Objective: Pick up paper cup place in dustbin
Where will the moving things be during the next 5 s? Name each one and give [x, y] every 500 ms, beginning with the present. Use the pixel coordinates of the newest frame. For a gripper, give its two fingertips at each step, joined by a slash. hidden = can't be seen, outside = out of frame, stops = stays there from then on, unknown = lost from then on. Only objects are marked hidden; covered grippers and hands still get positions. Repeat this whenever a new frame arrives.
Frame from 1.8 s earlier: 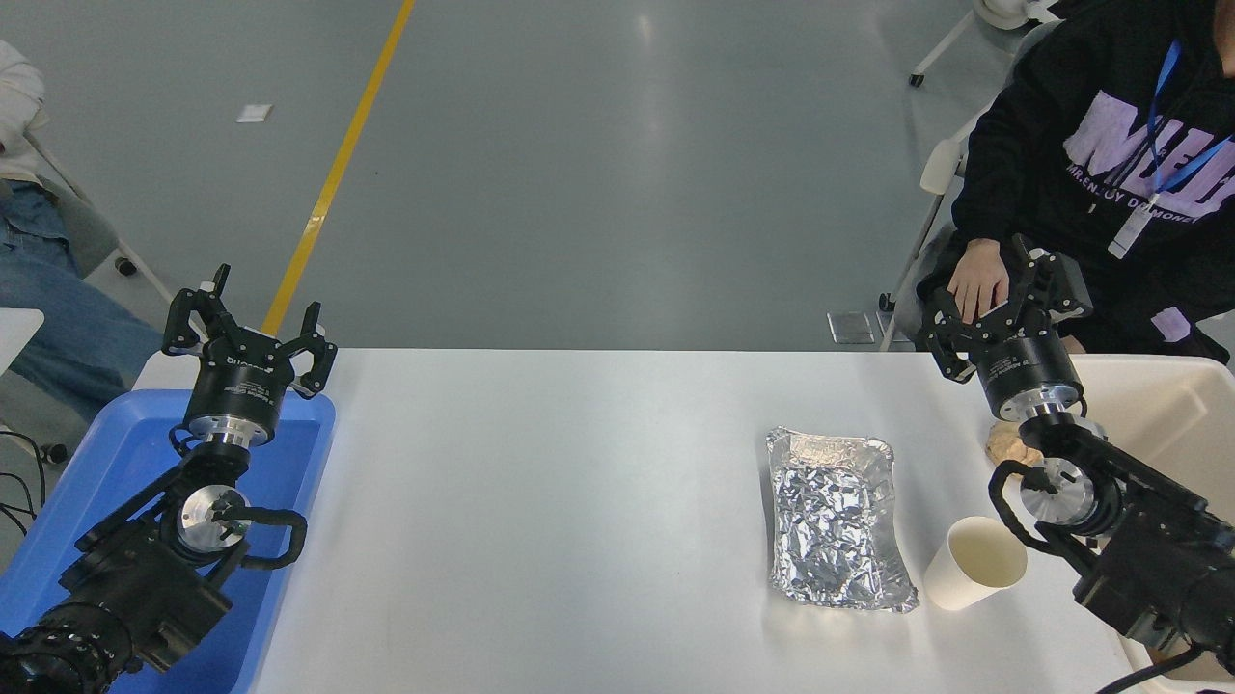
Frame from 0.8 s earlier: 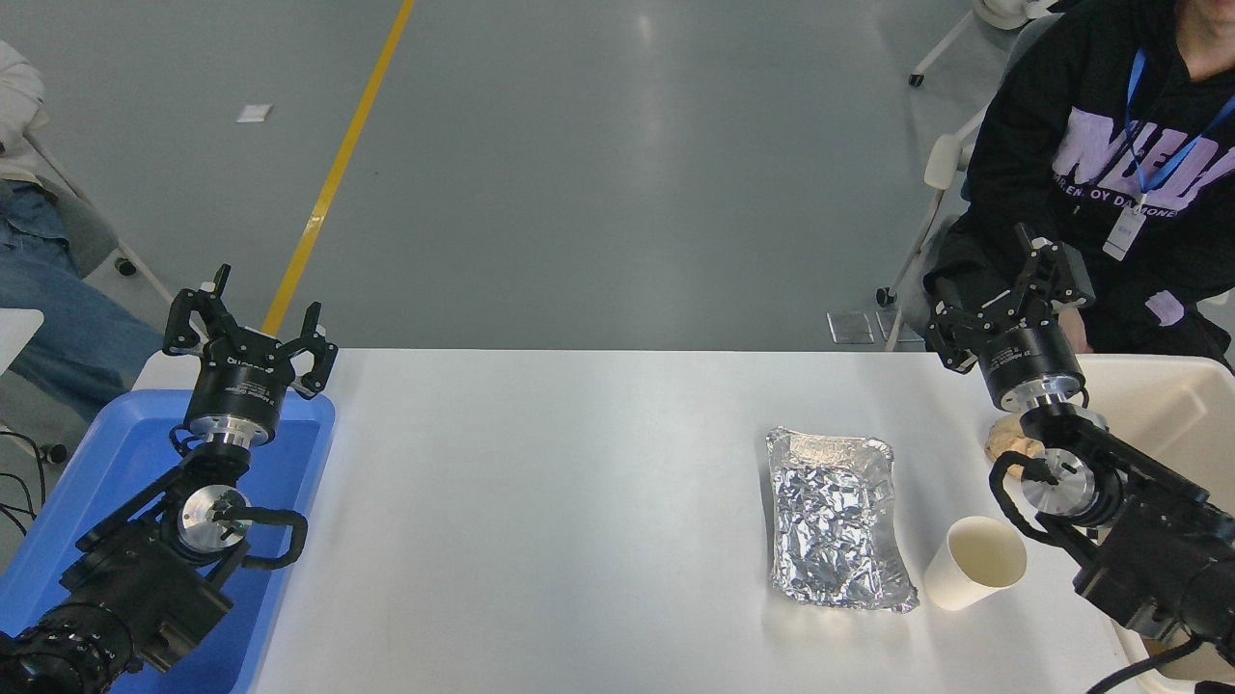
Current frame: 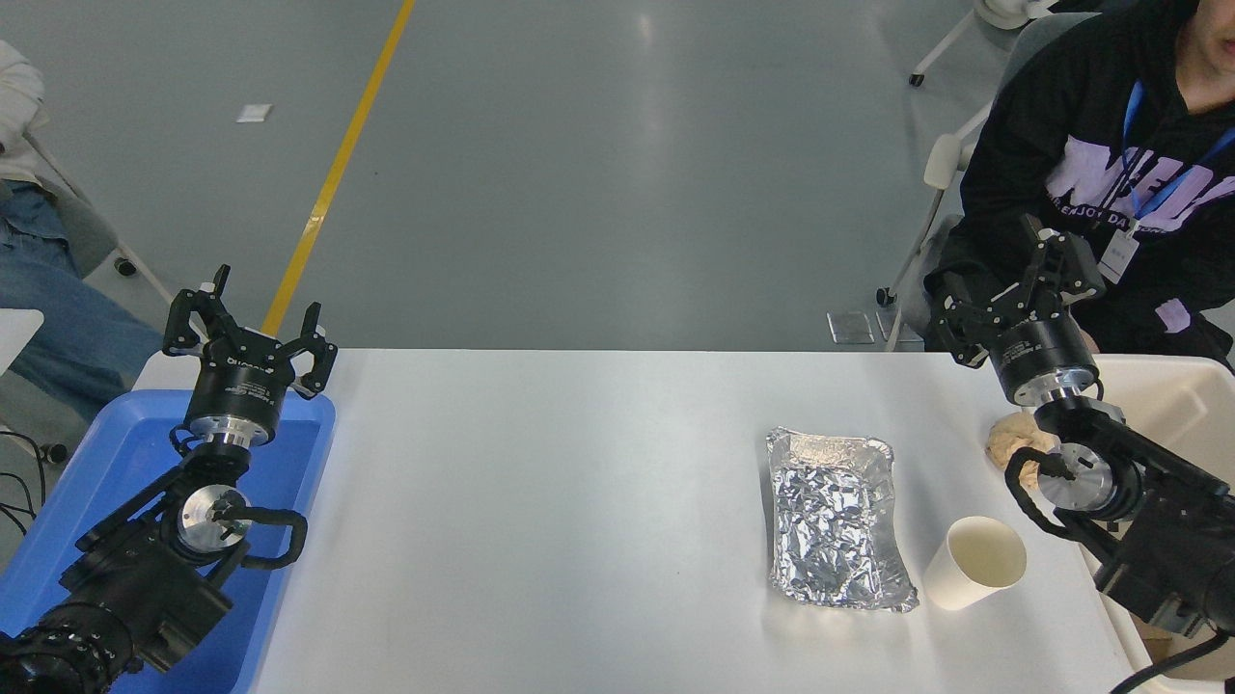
robot's right gripper: [1013, 220]/[950, 278] [928, 245]/[926, 310] [890, 265]/[938, 310] [897, 367]/[985, 372] [954, 295]/[1064, 300] [1002, 265]/[1127, 272] [1039, 268]/[1169, 278] [1052, 438]/[1167, 470] [1018, 493]/[1116, 532] [1000, 541]/[1092, 578] [991, 543]/[1076, 579]

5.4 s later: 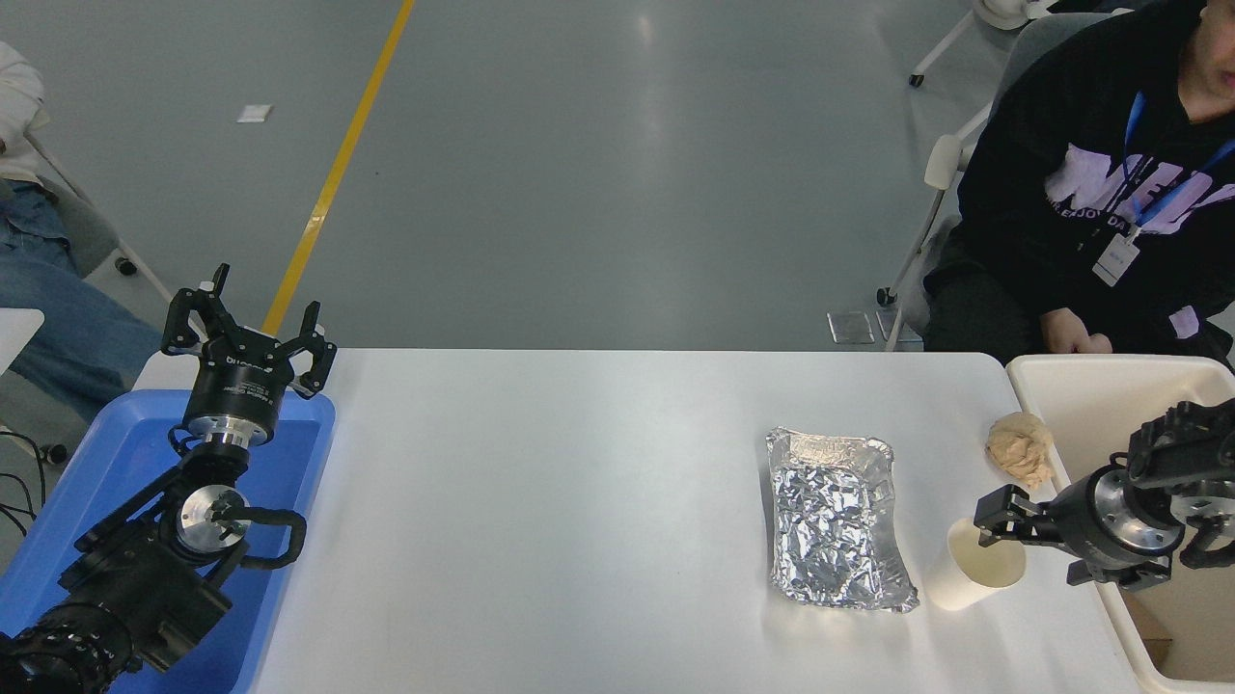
white paper cup: [975, 565] [975, 565] [979, 562] [990, 505] [1018, 341] [1054, 213] [1120, 199] [1227, 334] [1233, 451] hidden [1233, 495]
robot's right gripper: [993, 542]/[1069, 574] [1010, 563]/[1030, 572] [1023, 571]/[1023, 571] [1044, 509]/[1044, 509] [1076, 354]/[1076, 354] [1126, 212]/[1126, 212] [1201, 184]/[1201, 184] outside outside outside outside

